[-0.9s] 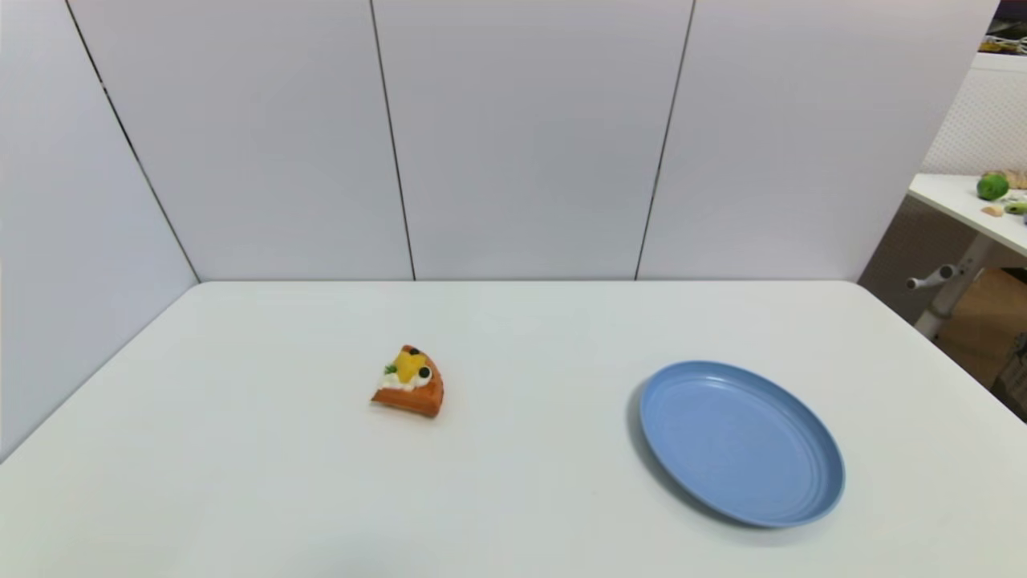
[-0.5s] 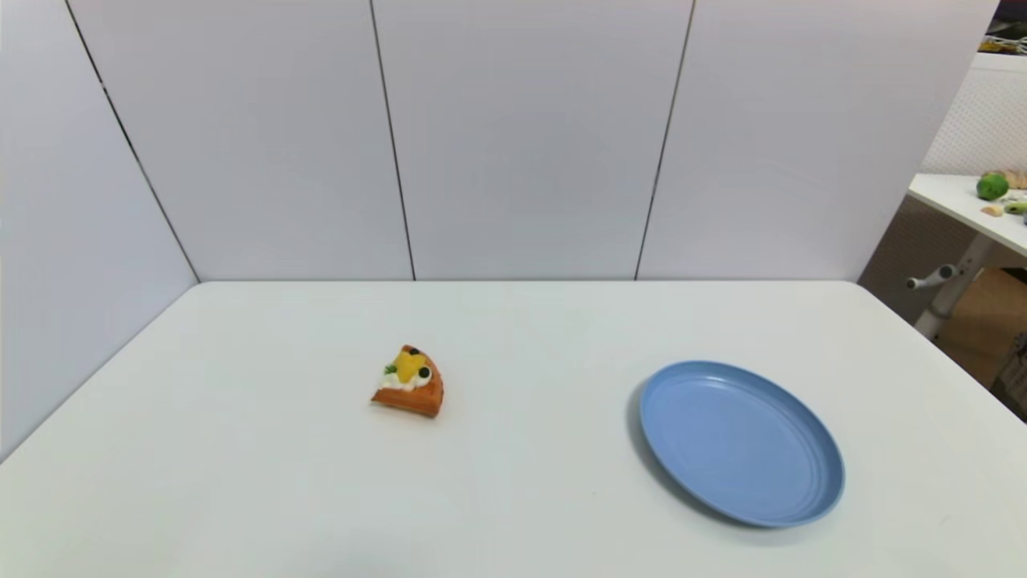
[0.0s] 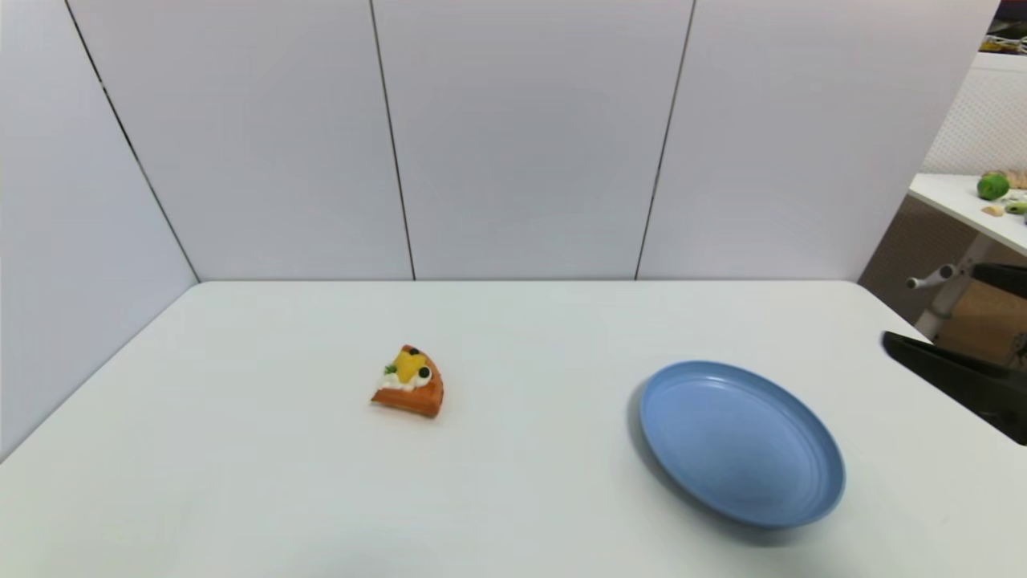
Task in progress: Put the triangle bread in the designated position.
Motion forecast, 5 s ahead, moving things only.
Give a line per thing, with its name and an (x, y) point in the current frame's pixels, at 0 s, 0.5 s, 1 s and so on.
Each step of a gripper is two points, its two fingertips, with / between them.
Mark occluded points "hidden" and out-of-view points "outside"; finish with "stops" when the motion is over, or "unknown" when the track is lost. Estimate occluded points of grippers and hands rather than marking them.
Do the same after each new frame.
triangle bread with fruit topping: (409, 382) (409, 382) (409, 382) (409, 382) (409, 382) (409, 382) (416, 374) (416, 309) (498, 255) (604, 280) (639, 296)
robot's right gripper: (892, 349)/(987, 284) (590, 357)/(648, 289) (452, 410)/(504, 339) (382, 421)/(435, 353) (370, 414)/(421, 352) (396, 420)/(443, 366) (414, 404)/(437, 378) (408, 338)/(433, 315) (488, 279)/(511, 259) (602, 306)/(620, 284) (661, 315)/(680, 296)

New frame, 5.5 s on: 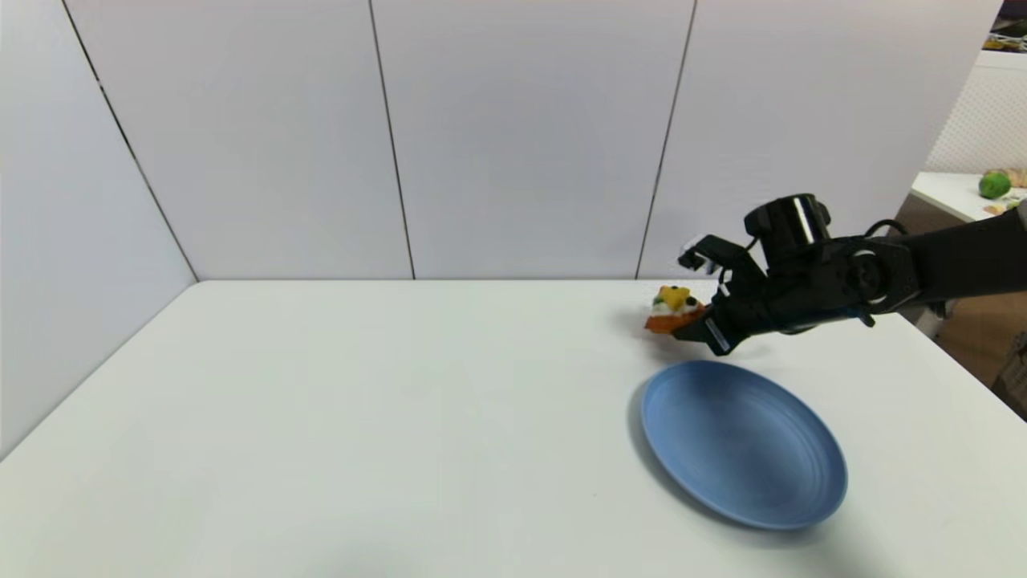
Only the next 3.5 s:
robot's right gripper: (677, 335)/(696, 317) (670, 348)/(702, 318) (689, 326)/(731, 290) (801, 332)/(880, 301) (998, 470)/outside outside stops

